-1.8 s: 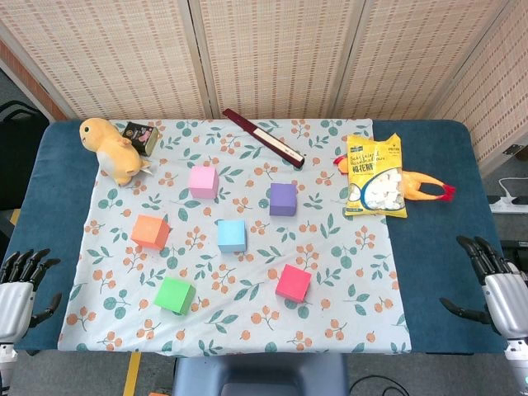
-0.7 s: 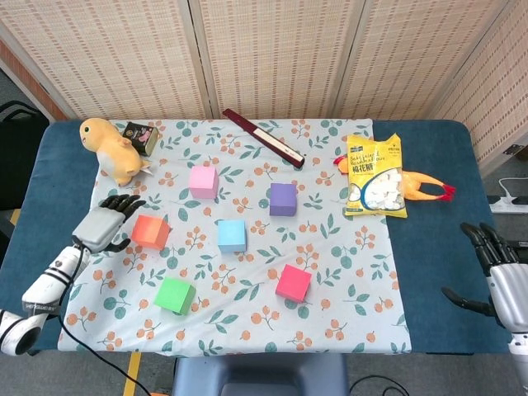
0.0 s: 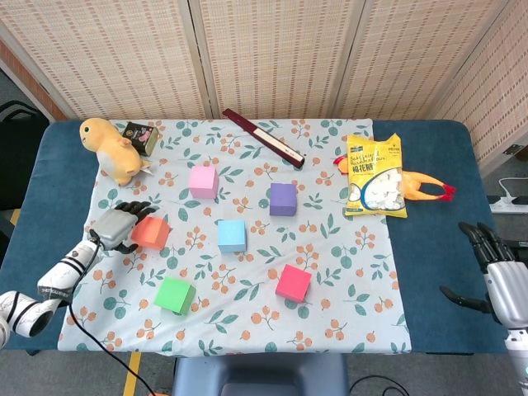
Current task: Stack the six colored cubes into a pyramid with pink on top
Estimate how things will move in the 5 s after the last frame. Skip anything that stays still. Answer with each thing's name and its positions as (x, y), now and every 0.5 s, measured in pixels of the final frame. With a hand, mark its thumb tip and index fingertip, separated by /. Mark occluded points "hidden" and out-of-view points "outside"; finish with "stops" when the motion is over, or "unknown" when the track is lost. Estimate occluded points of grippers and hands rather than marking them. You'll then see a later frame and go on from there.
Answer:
orange cube: (150, 232) (151, 232) (175, 232) (196, 234) (203, 232) (203, 232) (205, 233) stops
left robot hand: (137, 245)/(156, 210) (143, 243)/(156, 217) (166, 245)/(179, 216) (187, 246)/(200, 217) (197, 243)/(209, 214) (198, 244)/(209, 215) (199, 245)/(211, 216) (202, 245)/(214, 216) (202, 246)/(214, 216) (203, 248)/(217, 212) (204, 251)/(218, 213)
right robot hand: (440, 287)/(459, 224) (440, 286)/(460, 224) (446, 288)/(467, 225) (451, 290)/(474, 229) (455, 290)/(478, 228) (457, 290)/(481, 229) (459, 290)/(484, 230) (462, 291)/(487, 230) stops

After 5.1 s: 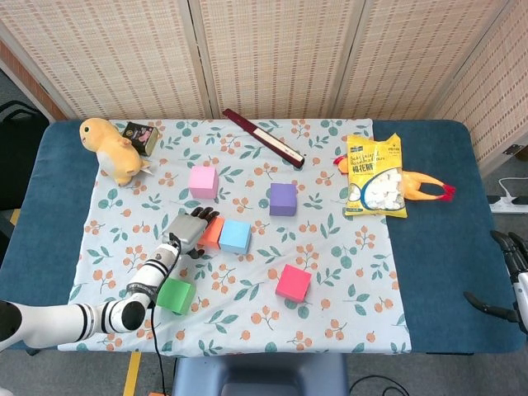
left robot hand: (204, 252)/(219, 214) (204, 247)/(218, 210) (207, 233)/(216, 207) (219, 210)/(217, 204) (218, 215)/(215, 208) (215, 218)/(213, 209) (211, 216)/(210, 203) (192, 235)/(204, 206) (198, 247)/(218, 214) (207, 247)/(228, 213) (212, 245)/(233, 211)

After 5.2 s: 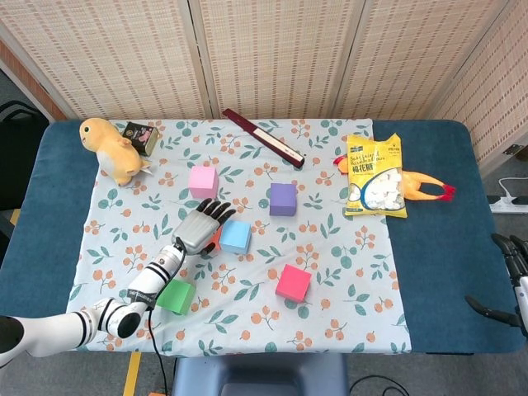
red cube: (293, 283) (293, 283) (293, 283) (293, 283) (293, 283) (293, 283) (294, 279) (298, 267) (290, 249) (277, 243) (273, 241)
left robot hand: (214, 245)/(235, 211) (214, 247)/(235, 215) (181, 237)/(194, 196) (128, 247)/(136, 205) (117, 258)/(125, 215) (113, 258)/(119, 215) stops
right robot hand: (465, 297)/(492, 235) (467, 297)/(493, 235) (455, 295)/(476, 233) (376, 309)/(358, 251) (334, 306)/(297, 263) (319, 300)/(274, 269) (312, 293)/(273, 264) (310, 279)/(285, 247) (298, 262)/(284, 229) (283, 256)/(274, 213) (278, 255)/(268, 207)

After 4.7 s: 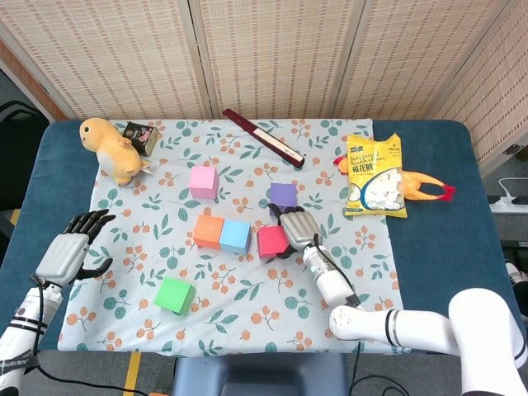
red cube: (272, 242) (273, 241) (271, 240) (266, 240) (265, 239) (262, 239) (257, 238) stops
right robot hand: (277, 255)/(269, 206) (278, 254)/(268, 207) (275, 254)/(266, 208) (270, 253)/(263, 209) (268, 253)/(262, 209) (265, 252)/(260, 207) (260, 252)/(254, 205) (259, 252)/(253, 203) (258, 253)/(252, 204) (259, 254)/(252, 205) (269, 250)/(260, 201)

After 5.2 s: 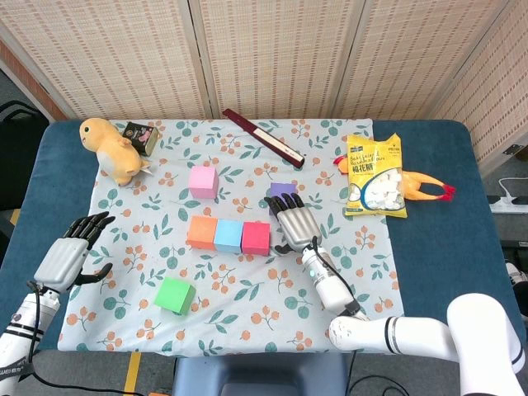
green cube: (175, 295) (175, 295) (175, 295) (175, 295) (175, 295) (175, 295) (175, 295) (179, 293) (189, 256) (205, 227) (207, 221)
left robot hand: (111, 264)/(115, 218) (108, 263)/(111, 217) (108, 264)/(111, 217) (109, 266)/(115, 223) (128, 284)/(146, 249) (146, 304)/(175, 271) (156, 309)/(186, 275) (165, 305)/(189, 275) (177, 270)/(197, 237) (194, 240)/(214, 207) (197, 234)/(216, 201)
right robot hand: (275, 247)/(265, 198) (268, 246)/(256, 199) (267, 246)/(255, 199) (283, 238)/(271, 188) (337, 237)/(332, 182) (382, 245)/(387, 186) (394, 250)/(403, 192) (398, 250)/(408, 192) (403, 248)/(415, 189) (410, 246)/(424, 188) (412, 247)/(427, 188)

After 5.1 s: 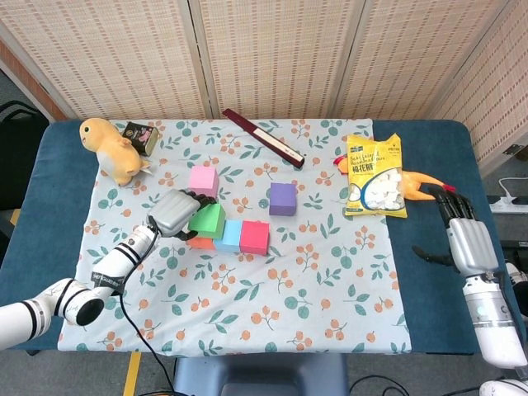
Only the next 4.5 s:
left robot hand: (196, 233)/(215, 201) (201, 235)/(220, 205) (199, 237)/(219, 207) (198, 237)/(219, 206) (197, 235)/(221, 202) (199, 237)/(222, 203) (204, 238)/(227, 205) (208, 235)/(225, 206) stops
right robot hand: (412, 247)/(427, 188) (415, 247)/(432, 189) (415, 247)/(433, 190) (416, 248)/(434, 190) (417, 248)/(435, 190) (418, 249)/(436, 190) (420, 249)/(439, 190) (423, 248)/(442, 191) stops

